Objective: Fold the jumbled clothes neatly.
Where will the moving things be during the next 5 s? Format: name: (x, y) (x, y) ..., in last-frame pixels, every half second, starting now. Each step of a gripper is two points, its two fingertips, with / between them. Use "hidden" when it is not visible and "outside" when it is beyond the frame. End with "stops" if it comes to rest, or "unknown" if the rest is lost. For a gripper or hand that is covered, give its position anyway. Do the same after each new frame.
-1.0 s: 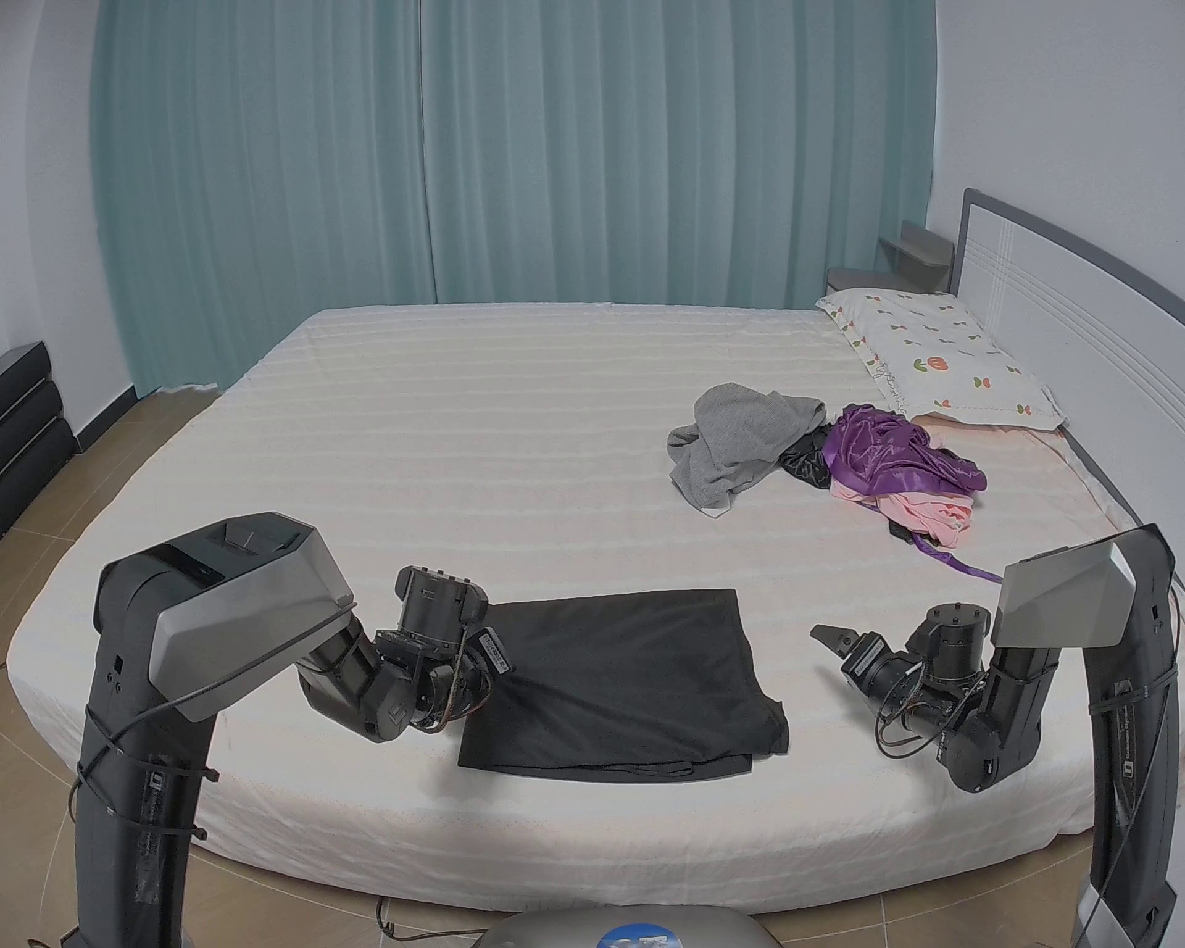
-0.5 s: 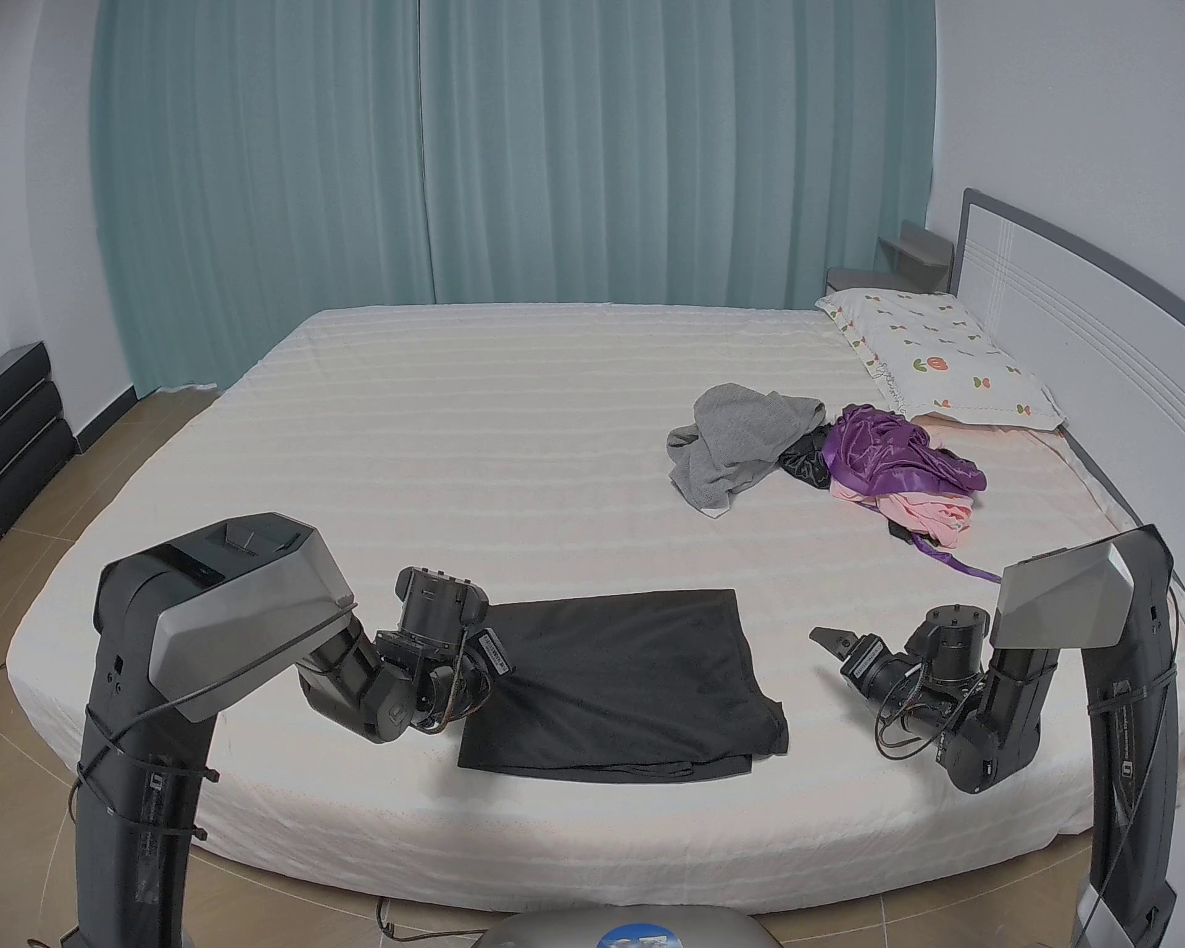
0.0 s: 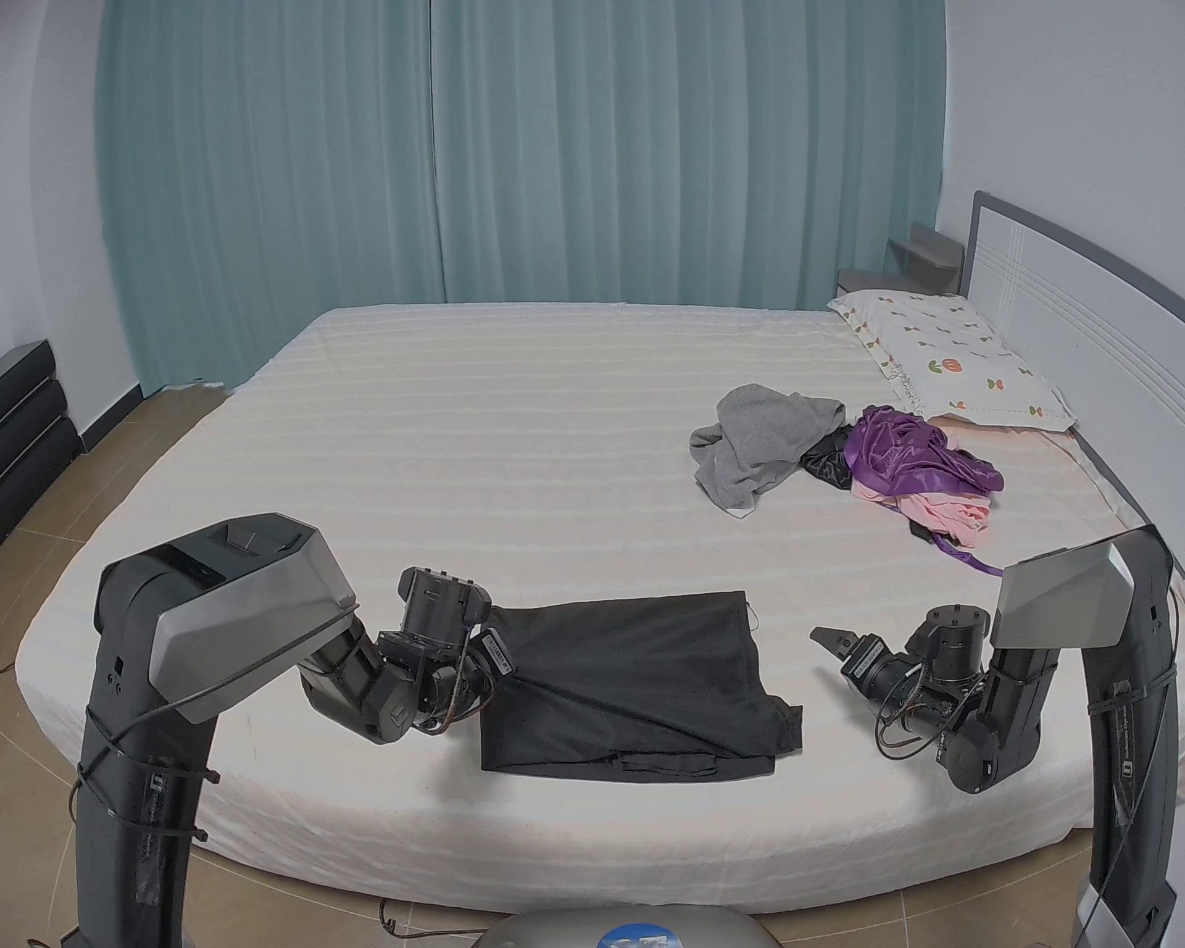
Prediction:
robot's left gripper: (481, 668)/(486, 665) (481, 667)/(485, 665) (481, 668)/(485, 665) (481, 666)/(485, 664) (481, 666)/(485, 663) (478, 668)/(487, 662) (449, 683)/(513, 639) (427, 665)/(485, 613) (353, 586)/(420, 529) (223, 517)/(309, 453) (40, 535)/(110, 463)
robot's right gripper: (815, 635)/(852, 681) (815, 635)/(852, 682) (815, 635)/(852, 682) (815, 635)/(852, 682) (815, 635)/(851, 682) (815, 636)/(851, 682) (815, 636)/(852, 682) (821, 630)/(857, 677) (866, 580)/(906, 629) (954, 532)/(1004, 572) (1069, 626)/(1115, 637)

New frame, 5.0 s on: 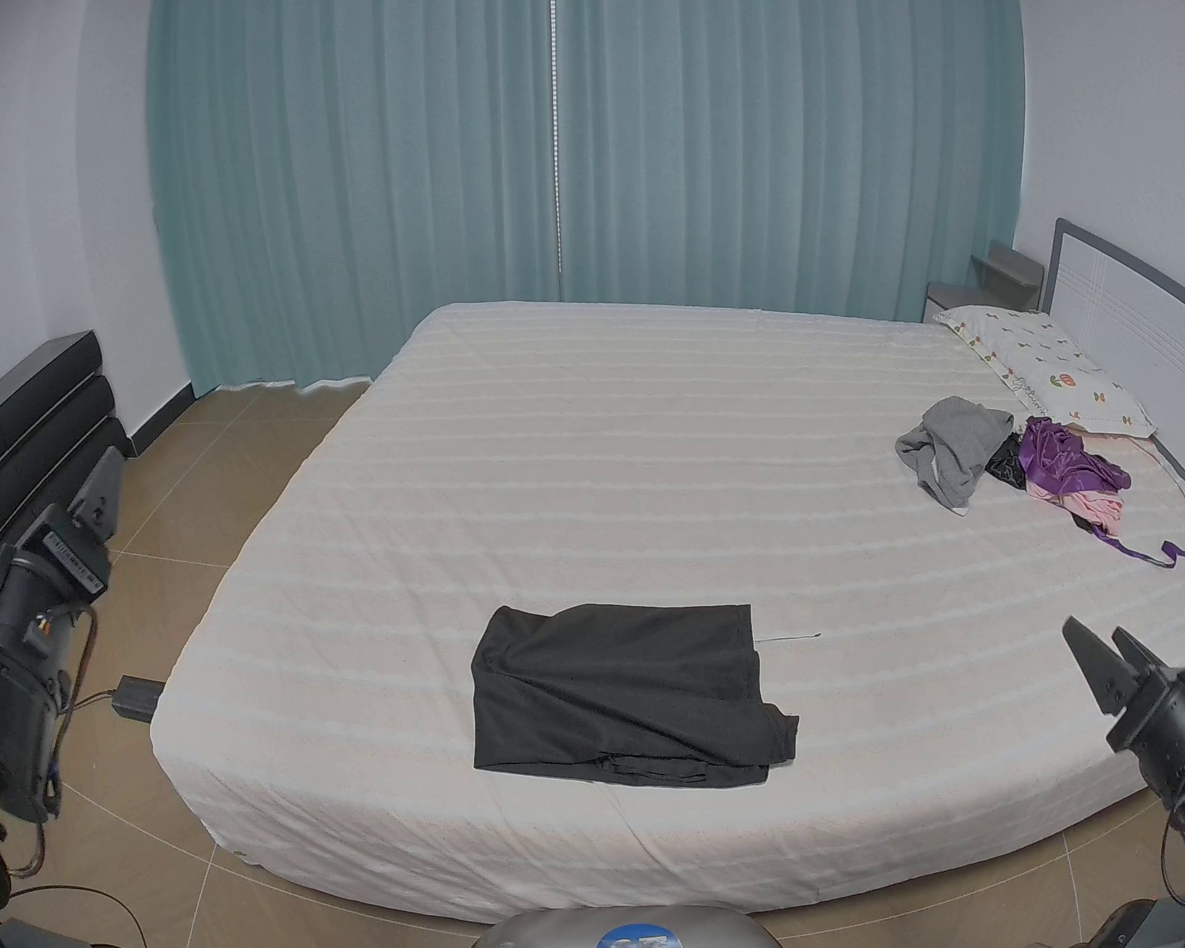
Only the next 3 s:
robot's left gripper: (40, 535)/(110, 463) outside outside outside (9, 760)/(79, 784) (56, 792)/(139, 834) (53, 789)/(132, 828)
robot's right gripper: (1069, 626)/(1115, 637) (1147, 724)/outside outside (1155, 754)/outside (1125, 785)/outside (1112, 798)/(1176, 754) (1112, 798)/(1176, 754)

